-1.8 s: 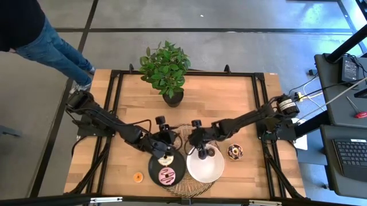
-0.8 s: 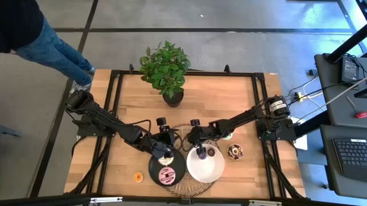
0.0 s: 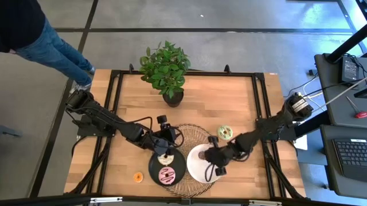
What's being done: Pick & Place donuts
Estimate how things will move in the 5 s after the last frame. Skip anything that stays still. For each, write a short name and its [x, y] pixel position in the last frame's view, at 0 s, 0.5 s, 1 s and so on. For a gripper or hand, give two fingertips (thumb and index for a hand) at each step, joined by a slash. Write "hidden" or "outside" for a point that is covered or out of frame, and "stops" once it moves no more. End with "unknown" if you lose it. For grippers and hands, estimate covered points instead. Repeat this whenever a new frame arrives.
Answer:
green iced donut: [225, 132] [225, 132] [225, 132] [225, 132] [225, 132] [225, 132] [225, 132] [225, 132] [224, 131] [217, 125] [209, 119]
small brown sprinkled donut: [203, 156] [209, 160] [210, 161] [209, 163] stops
person's hand: [15, 51]/[14, 53] [15, 51]/[14, 53] [17, 51]/[15, 53] [17, 52]/[16, 54] [18, 53]/[16, 55] [15, 51]/[13, 53] [18, 51]/[16, 53] [17, 51]/[16, 53] [17, 51]/[15, 53] [21, 49]/[19, 51] [24, 47]/[22, 50]
robot's left gripper: [179, 128]/[180, 133] [179, 130]/[180, 135] [179, 130]/[180, 135] [179, 130]/[180, 135] [179, 130]/[180, 135] [179, 130]/[180, 135] [180, 131]/[181, 136] [181, 132]/[181, 137] [181, 132]/[181, 137] [181, 132]/[182, 137] [187, 124]/[189, 128]
robot's right gripper: [206, 159]/[206, 158] [210, 164]/[210, 162] [210, 164]/[210, 162] [212, 168]/[211, 163] [212, 164]/[211, 159] [218, 151]/[218, 146] [225, 132]/[227, 127] [225, 128]/[230, 122] [226, 131]/[230, 125] [226, 130]/[228, 127] [212, 117]/[213, 116]

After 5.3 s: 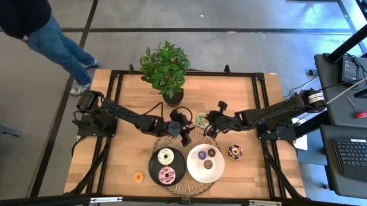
green iced donut: [202, 120] [201, 122] [200, 121] [199, 121] [199, 121] [197, 124] [190, 138] [182, 153] [175, 165] stops
person's hand: [28, 38]/[26, 40] [40, 23]/[37, 26] [42, 22]/[39, 25] [50, 28]/[47, 31] [65, 28]/[62, 30] [67, 19]/[64, 21] [66, 14]/[64, 16] [66, 8]/[63, 11] [64, 6]/[61, 9] [55, 13]/[52, 15] [48, 18]/[46, 20]
robot's left gripper: [193, 123]/[195, 127] [195, 123]/[197, 127] [195, 121]/[197, 126] [194, 118]/[198, 126] [193, 118]/[196, 124] [194, 120]/[195, 122] [193, 121]/[193, 122] [180, 144]/[180, 144] [166, 166]/[167, 167] [171, 163]/[171, 164] [174, 163]/[174, 164]
robot's right gripper: [204, 117]/[205, 116] [201, 119]/[202, 118] [201, 119]/[202, 117] [201, 119]/[202, 117] [201, 119]/[201, 117] [201, 119]/[201, 118] [202, 119]/[204, 114] [212, 121]/[214, 113] stops

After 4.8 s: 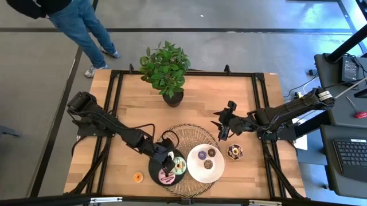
person's hand: [49, 17]/[47, 18] [47, 21]/[44, 23] [47, 19]/[45, 21] [49, 11]/[47, 13] [52, 2]/[48, 5] outside outside outside outside outside outside
robot's left gripper: [174, 164]/[174, 165] [174, 164]/[174, 164] [173, 164]/[174, 165] [173, 163]/[174, 165] [173, 163]/[175, 166] [174, 159]/[177, 163] [172, 157]/[175, 161] [167, 152]/[170, 156] [145, 161]/[148, 166] [141, 168]/[142, 174] [139, 170]/[139, 175]

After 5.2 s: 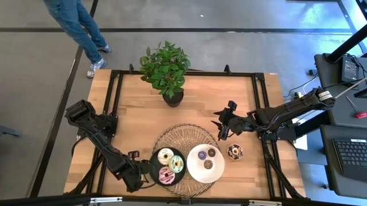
small orange donut: hidden hidden hidden [153, 159] [175, 133] [188, 121] [189, 120] [190, 120] [195, 124] [205, 146] [210, 159]
person's hand: outside outside outside outside outside outside outside outside [68, 7]/[64, 12] [63, 7]/[59, 11] [60, 6]/[56, 9]
robot's left gripper: [140, 171]/[139, 175] [139, 174]/[139, 176] [140, 174]/[140, 174] [153, 156]/[153, 157] [174, 130]/[174, 131] [187, 117]/[187, 117] [187, 117]/[187, 117] [186, 117]/[187, 118] [183, 117]/[184, 118] stops
robot's right gripper: [211, 121]/[214, 114] [211, 121]/[214, 114] [211, 121]/[214, 114] [209, 121]/[212, 113] [200, 123]/[201, 116] [194, 124]/[196, 117] [191, 124]/[192, 118] [192, 120]/[192, 120] [199, 126]/[199, 126] [213, 156]/[213, 156] [213, 161]/[213, 161]

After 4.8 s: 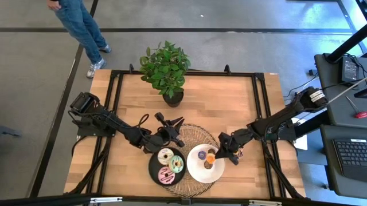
robot's right gripper: [214, 158]/[214, 158] [212, 161]/[212, 161] [212, 161]/[212, 161] [212, 162]/[211, 159] [212, 161]/[212, 158] [213, 161]/[212, 158] [213, 157]/[213, 153] [212, 156]/[212, 152] [210, 151]/[210, 146] [204, 159]/[202, 154] [205, 163]/[203, 158]

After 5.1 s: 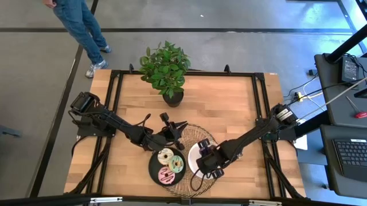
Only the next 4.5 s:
large chocolate drizzled donut: [235, 152] hidden hidden hidden [235, 152] [235, 152] [235, 152] [234, 150] [219, 131] [206, 120]
robot's right gripper: [205, 162]/[203, 158] [206, 161]/[204, 156] [209, 160]/[207, 155] [231, 152]/[233, 147] [239, 146]/[242, 143] [241, 147]/[244, 144] [237, 149]/[240, 146] [237, 146]/[237, 145] [225, 127]/[225, 127] [209, 117]/[209, 117]

